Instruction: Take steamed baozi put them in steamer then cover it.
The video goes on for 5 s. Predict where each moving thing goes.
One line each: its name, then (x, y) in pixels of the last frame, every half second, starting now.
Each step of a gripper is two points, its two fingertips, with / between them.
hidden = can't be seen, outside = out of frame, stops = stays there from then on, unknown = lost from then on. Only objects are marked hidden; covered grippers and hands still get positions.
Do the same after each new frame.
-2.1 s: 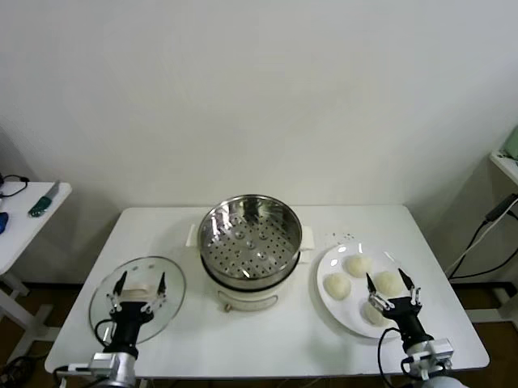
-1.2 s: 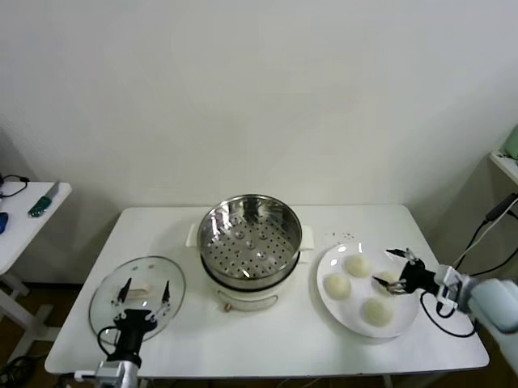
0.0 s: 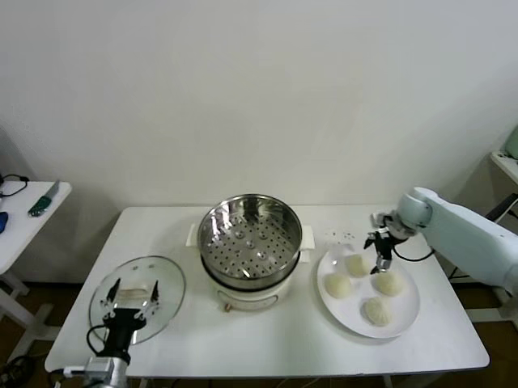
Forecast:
white baozi: (358, 265) (358, 265) (358, 265) (335, 244) (307, 218) (278, 192) (251, 211) (253, 225) stops
robot's right gripper: (365, 248)/(371, 273) (358, 253)/(365, 278) (358, 255)/(364, 276) (354, 239)/(362, 260) (322, 193)/(339, 212) (265, 186)/(288, 197) (241, 211)/(266, 216) (243, 221)/(269, 224) (248, 214)/(277, 218) (278, 188)/(304, 206) (333, 218)/(345, 246)

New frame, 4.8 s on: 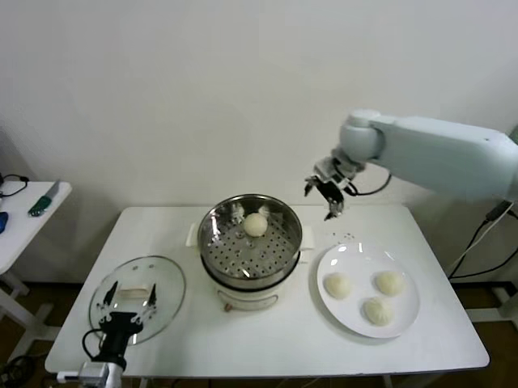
white baozi: (338, 285) (338, 285) (337, 285) (335, 285) (336, 283) (339, 245) (304, 202) (250, 207) (236, 220) (233, 233) (230, 245)
robot's left gripper: (117, 281)/(154, 283) (115, 283)/(153, 285) (114, 285)/(151, 287) (115, 285)/(152, 287) (117, 284)/(154, 286) (119, 284)/(157, 286) (121, 284)/(158, 287) (116, 284)/(154, 287) (113, 278)/(151, 282) (114, 273)/(151, 277) (111, 272)/(149, 275)
robot's right gripper: (313, 199)/(331, 225) (346, 249)/(356, 277) (345, 269)/(354, 296) (337, 272)/(345, 299) (335, 274)/(341, 297) (340, 235)/(345, 258) (305, 187)/(309, 210) (246, 196)/(249, 219) (229, 227)/(233, 250) (230, 233)/(234, 258) (248, 213)/(254, 239)

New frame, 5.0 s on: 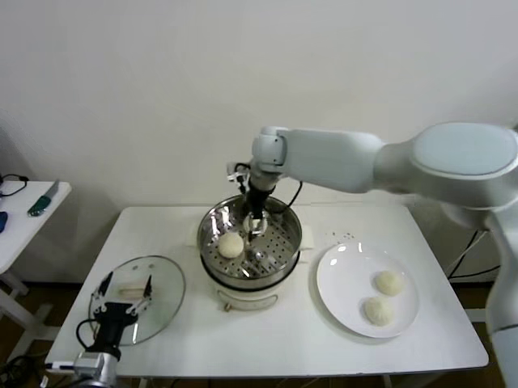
white baozi: (378, 311) (378, 311) (378, 311) (378, 311) (378, 311) (376, 309) (368, 282) (340, 232) (292, 223) (261, 249) (254, 264)
robot's left gripper: (111, 272)/(149, 275) (109, 273)/(147, 276) (106, 278)/(144, 280) (104, 283)/(142, 284) (100, 284)/(138, 286) (100, 285)/(138, 287) (100, 284)/(139, 285) (106, 283)/(144, 286) (106, 283)/(144, 286) stops
robot's right gripper: (248, 213)/(254, 239) (312, 218)/(323, 247) (363, 263)/(378, 292) (372, 286)/(387, 315) (372, 294)/(387, 323) (372, 298)/(385, 323) (365, 276)/(380, 299) (335, 217)/(358, 234) (273, 215)/(300, 223) (248, 251)/(275, 251) (241, 267)/(271, 265)

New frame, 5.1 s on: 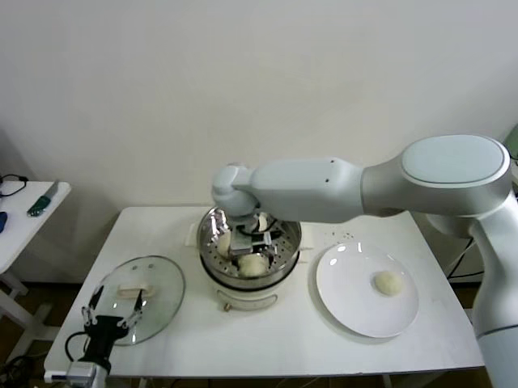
white baozi: (388, 283) (388, 283) (388, 283) (388, 283) (388, 283) (388, 283) (380, 275) (339, 241) (298, 207) (280, 221) (272, 241)
robot's left gripper: (103, 285)/(140, 289) (104, 283)/(142, 286) (107, 281)/(145, 285) (104, 283)/(143, 287) (105, 281)/(143, 285) (105, 281)/(143, 285) (106, 280)/(144, 284) (116, 276)/(154, 280) (125, 274)/(161, 280) stops
robot's right gripper: (240, 266)/(273, 264) (246, 238)/(279, 243) (310, 212)/(329, 237) (377, 243)/(388, 271) (392, 264)/(401, 292) (387, 269)/(395, 295) (387, 268)/(394, 290) (364, 217)/(368, 238) (305, 189)/(306, 211) (277, 215)/(280, 237) (277, 231)/(280, 253)

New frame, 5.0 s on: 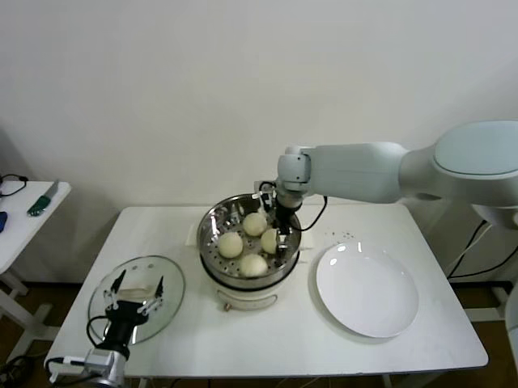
robot's left gripper: (125, 270)/(161, 276) (124, 269)/(161, 275) (119, 265)/(156, 272) (124, 267)/(161, 274) (128, 269)/(166, 277) (114, 258)/(148, 274) (123, 263)/(138, 286) (133, 271)/(141, 293) (133, 265)/(138, 286) (135, 259)/(140, 276) (136, 264)/(137, 269)
robot's right gripper: (277, 231)/(280, 253) (277, 225)/(281, 250) (281, 193)/(283, 221) (292, 162)/(279, 189) (333, 159)/(309, 176) (364, 193)/(335, 202) (389, 226)/(359, 232) (388, 240)/(358, 245) (387, 245)/(357, 250) (384, 248)/(354, 253) (382, 247)/(353, 253)

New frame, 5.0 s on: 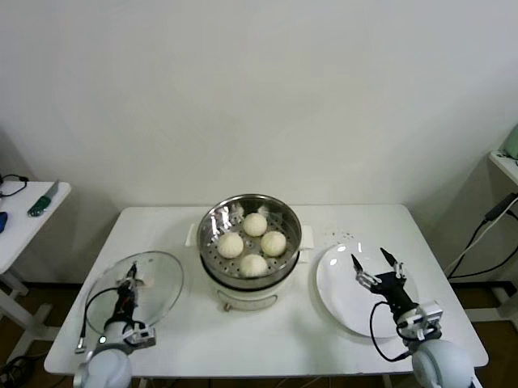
glass lid with white handle: (134, 294) (136, 273) (138, 253) (157, 238) (202, 234) (246, 230) (250, 235) stops
robot's left gripper: (136, 264)/(137, 269) (121, 253)/(122, 255) (110, 220)/(111, 222) (164, 202)/(165, 205) (222, 194)/(222, 197) (248, 198)/(249, 201) (254, 203)/(255, 205) (255, 205)/(255, 207) (255, 207)/(255, 210) (250, 200)/(252, 217) (234, 202)/(242, 227)
robot's right gripper: (382, 247)/(353, 253) (384, 243)/(355, 250) (383, 238)/(354, 245) (379, 233)/(351, 242) (391, 235)/(362, 243) (402, 236)/(372, 244) stops

